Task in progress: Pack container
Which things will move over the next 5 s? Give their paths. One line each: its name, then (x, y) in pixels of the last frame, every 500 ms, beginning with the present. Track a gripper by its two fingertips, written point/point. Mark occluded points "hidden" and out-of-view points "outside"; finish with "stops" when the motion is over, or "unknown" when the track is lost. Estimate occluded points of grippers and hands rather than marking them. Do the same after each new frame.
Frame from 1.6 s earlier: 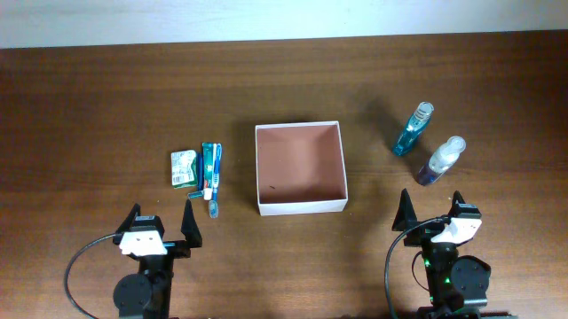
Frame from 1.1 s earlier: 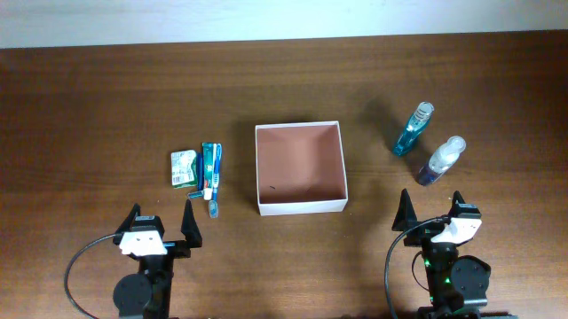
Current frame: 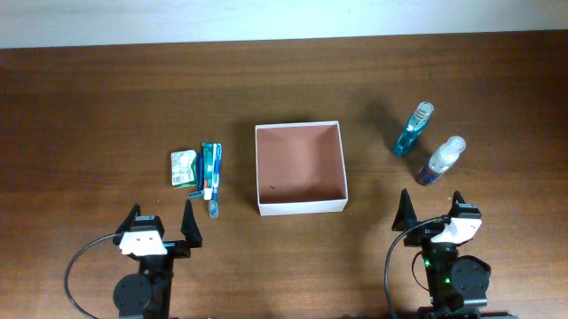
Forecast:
robot's left gripper: (140, 204)/(188, 201) (163, 199)/(209, 207) (212, 210)/(246, 241) (208, 216)/(243, 245) (155, 191)/(206, 204) (130, 194)/(182, 190) (149, 185)/(191, 175) (153, 157)/(188, 149) (156, 157)/(191, 150) (158, 152)/(196, 148) (162, 150)/(196, 152)

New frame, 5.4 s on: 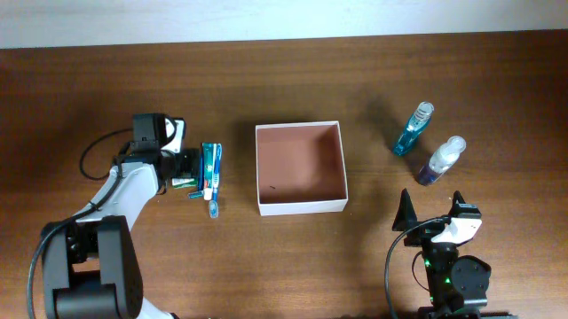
green and white soap packet: (184, 168) (184, 168) (184, 168) (184, 168) (184, 168) (183, 169) (181, 170) (183, 152) (237, 138) (278, 150) hidden
robot's left gripper: (164, 158)/(196, 159) (165, 168)/(197, 169) (165, 169)/(197, 170) (166, 171)/(198, 172) (165, 169)/(197, 170) (168, 170)/(191, 170) (171, 170)/(189, 171) (165, 150)/(185, 148) (227, 135)/(248, 137) (269, 149)/(290, 151) (269, 154)/(289, 155)

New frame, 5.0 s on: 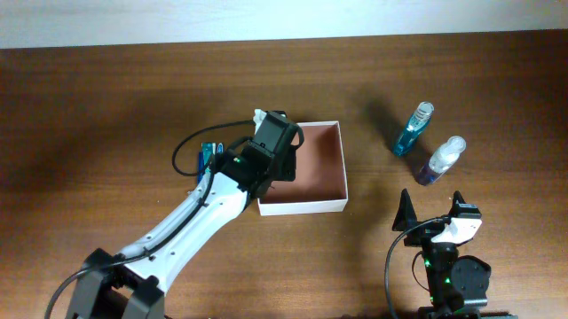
green and white soap packet: hidden hidden hidden (278, 154) (279, 163) (277, 169) (275, 175) stops
robot's left gripper: (269, 155)/(289, 155) (277, 158)/(297, 159) (271, 152)/(292, 151) (265, 151)/(285, 149) (269, 161)/(287, 161) (269, 166)/(287, 166) (266, 166)/(289, 166) (250, 140)/(274, 141) (189, 138)/(205, 136) (182, 165)/(192, 163) (183, 167)/(196, 165)

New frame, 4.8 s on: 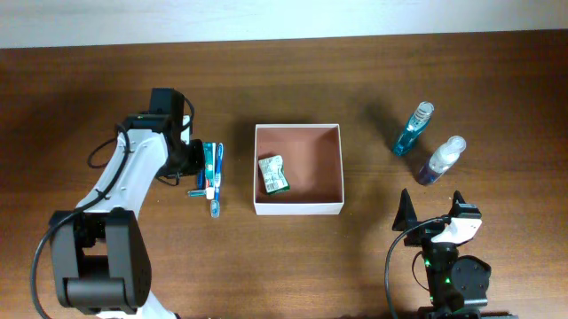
blue razor: (199, 175) (199, 175) (199, 175) (198, 174) (197, 174) (195, 174) (208, 169) (243, 157) (272, 149) (274, 156) (270, 164)
robot's left gripper: (186, 168)/(196, 166) (183, 165)/(197, 164) (190, 168)/(202, 167) (192, 171)/(204, 170) (193, 170)/(204, 170) (197, 170)/(199, 170) (196, 151)/(198, 151) (251, 139)/(254, 139) (274, 144)/(277, 144) (275, 149)/(278, 150) (269, 157)/(272, 157)

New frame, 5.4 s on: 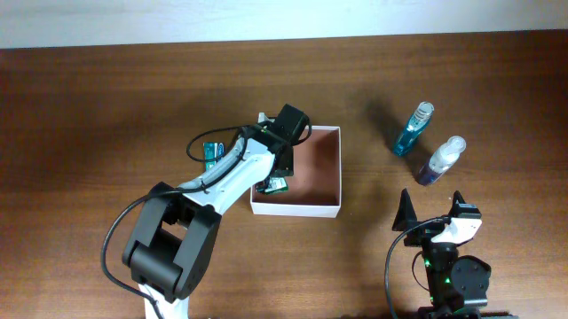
robot's left gripper: (263, 162)/(273, 162) (262, 153)/(276, 153) (247, 147)/(249, 147) (220, 149)/(220, 149) (240, 180)/(240, 180) (255, 184)/(255, 184) (237, 175)/(237, 175) (214, 163)/(214, 163) (206, 163)/(221, 160) (192, 169)/(206, 166) (192, 169)/(216, 168)

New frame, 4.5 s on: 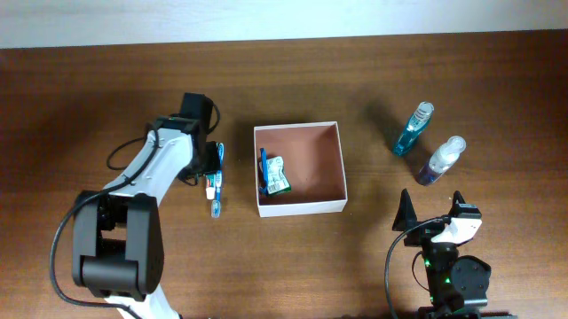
teal toothpaste tube: (210, 170) (211, 170) (211, 170) (211, 170) (209, 171) (211, 161) (241, 153) (269, 157) (274, 162) (275, 165) (274, 168)
robot's left gripper: (193, 169)/(207, 166) (192, 169)/(215, 168) (195, 174)/(217, 173) (197, 175)/(215, 173) (204, 181)/(208, 180) (202, 180)/(206, 179) (245, 155)/(250, 155) (275, 165)/(280, 165) (274, 167)/(278, 167) (272, 174)/(277, 173) (272, 176)/(276, 175)

